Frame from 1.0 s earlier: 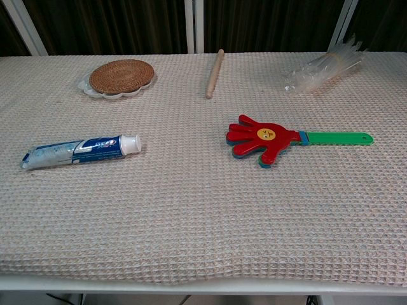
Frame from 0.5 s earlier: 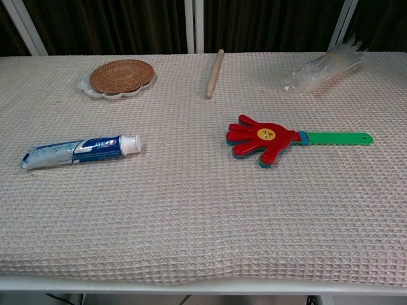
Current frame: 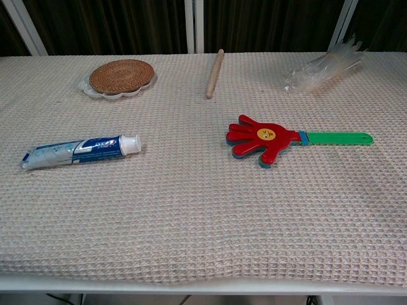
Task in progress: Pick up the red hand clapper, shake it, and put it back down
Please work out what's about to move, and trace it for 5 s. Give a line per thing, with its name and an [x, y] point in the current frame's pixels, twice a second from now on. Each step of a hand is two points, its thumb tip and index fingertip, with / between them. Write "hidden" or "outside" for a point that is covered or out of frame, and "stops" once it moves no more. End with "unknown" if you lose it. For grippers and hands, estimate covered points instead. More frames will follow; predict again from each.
red hand clapper with green handle: [286, 139] [286, 139] [286, 139] [286, 139] [286, 137] [279, 129] [268, 107] [273, 62] [354, 14] [299, 5] [302, 70]
five-fingered robot hand: outside [336, 142]/[308, 78] [306, 147]/[286, 104] [291, 147]/[281, 124] [289, 143]/[284, 128] [285, 134]/[280, 120] [276, 113]/[275, 99] [281, 73]/[284, 57] outside [308, 20]/[310, 3] [319, 71]/[311, 52]

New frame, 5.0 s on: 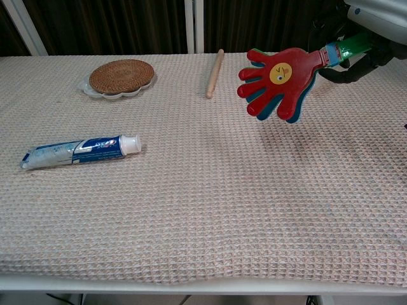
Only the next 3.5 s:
red hand clapper with green handle: [302, 70] hidden [400, 16] [304, 14] [298, 79] [287, 105] [285, 146] [285, 146]
five-fingered robot hand: [319, 71]/[311, 52] outside outside [321, 27]/[319, 8] [311, 84]/[308, 67] [296, 112]/[298, 98] [302, 151]/[291, 79] outside

